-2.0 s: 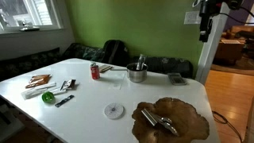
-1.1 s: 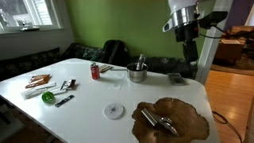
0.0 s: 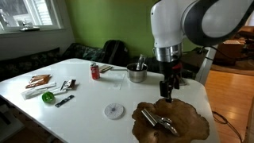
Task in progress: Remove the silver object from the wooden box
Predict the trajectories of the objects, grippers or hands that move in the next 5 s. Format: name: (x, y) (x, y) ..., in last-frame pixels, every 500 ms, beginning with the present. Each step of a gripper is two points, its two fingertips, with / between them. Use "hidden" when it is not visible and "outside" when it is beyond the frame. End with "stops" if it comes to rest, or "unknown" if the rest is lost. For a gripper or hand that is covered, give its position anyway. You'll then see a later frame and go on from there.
silver metal cylinder: (149, 117) (149, 117) (149, 117) (149, 117) (149, 118) (149, 119) (149, 115) (148, 103) (160, 108) (171, 113) (174, 118)
wooden bowl: (170, 123) (170, 123) (170, 123) (170, 123) (170, 123) (169, 122) (169, 122) (168, 121) (171, 123) (173, 125) (174, 126)
metal spoon: (164, 124) (164, 124) (164, 124) (164, 124) (164, 123) (164, 123) (164, 123) (163, 124) (167, 127) (171, 131) (174, 131)
metal spoon: (160, 118) (160, 118) (160, 118) (160, 118) (160, 118) (160, 118) (158, 115) (154, 109) (168, 112) (183, 115) (190, 118)
bunch of metal cutlery: (161, 120) (161, 120) (161, 120) (161, 120) (161, 119) (160, 119) (158, 117) (153, 111) (162, 117) (171, 123) (174, 127)
gripper: (176, 88)/(169, 101) (172, 94)/(163, 107) (164, 101)/(153, 113) (159, 105)/(150, 116) (151, 109)/(143, 118) (148, 115)/(144, 120) (146, 113)/(142, 117) (148, 96)/(143, 99) (169, 104)/(165, 110) (174, 110)/(172, 116) (174, 110)/(169, 121)

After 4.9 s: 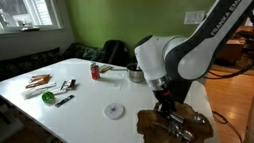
silver metal cylinder: (175, 117) (170, 122) (169, 122) (169, 122) (169, 122) (169, 122) (169, 124) (167, 121) (161, 94) (165, 86) (171, 82)
metal spoon: (190, 117) (190, 119) (189, 119) (188, 120) (187, 120) stops
gripper: (174, 111)/(170, 119) (174, 109)/(168, 124) (174, 118)/(172, 125) (170, 114)/(167, 120) (164, 95)/(161, 102) (173, 107)/(168, 122) (174, 118)/(169, 132) (170, 121)/(167, 127) (161, 93)/(157, 98) (176, 80)/(172, 84) (183, 77)/(179, 80)

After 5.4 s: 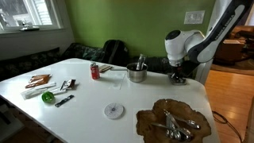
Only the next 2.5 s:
silver metal cylinder: (175, 79) (170, 79) (171, 81) stops
gripper: (182, 79)/(178, 82) (173, 79)/(170, 82) (172, 81)/(170, 84) (175, 82)/(173, 85) (173, 81)/(171, 84) (173, 78)/(168, 84)

